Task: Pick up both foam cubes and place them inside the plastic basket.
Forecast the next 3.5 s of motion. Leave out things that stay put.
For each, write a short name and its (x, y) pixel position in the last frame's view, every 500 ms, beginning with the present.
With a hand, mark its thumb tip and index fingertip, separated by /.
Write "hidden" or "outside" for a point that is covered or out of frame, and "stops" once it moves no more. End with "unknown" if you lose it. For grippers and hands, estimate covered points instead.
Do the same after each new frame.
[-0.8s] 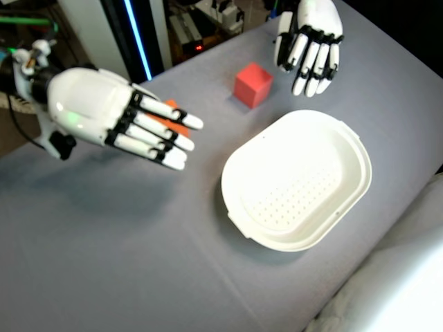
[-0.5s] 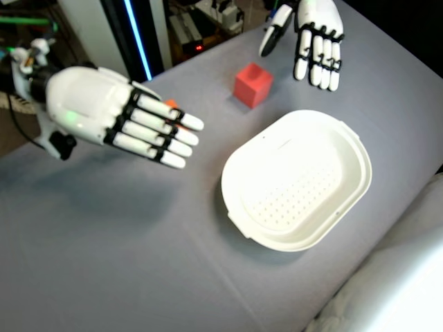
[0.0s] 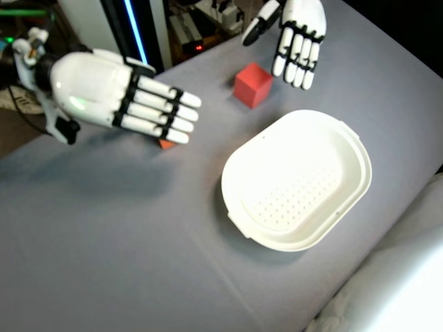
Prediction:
red foam cube: (253, 85) (253, 85) (251, 80) (290, 85) (317, 133) (314, 139) (313, 142) (313, 142)
orange foam cube: (167, 124) (167, 124) (163, 120) (204, 122) (253, 171) (260, 169) (264, 167) (264, 167)
left robot hand: (155, 71)/(201, 103) (150, 94)/(195, 127) (147, 111)/(184, 134) (186, 111)/(228, 135) (235, 160)/(278, 188) (246, 122)/(295, 158) (233, 92)/(284, 128) (193, 78)/(239, 104)
right robot hand: (244, 44)/(276, 75) (237, 59)/(264, 95) (243, 63)/(252, 96) (277, 68)/(302, 101) (300, 123)/(330, 154) (298, 98)/(351, 127) (301, 73)/(368, 92) (307, 52)/(376, 55)

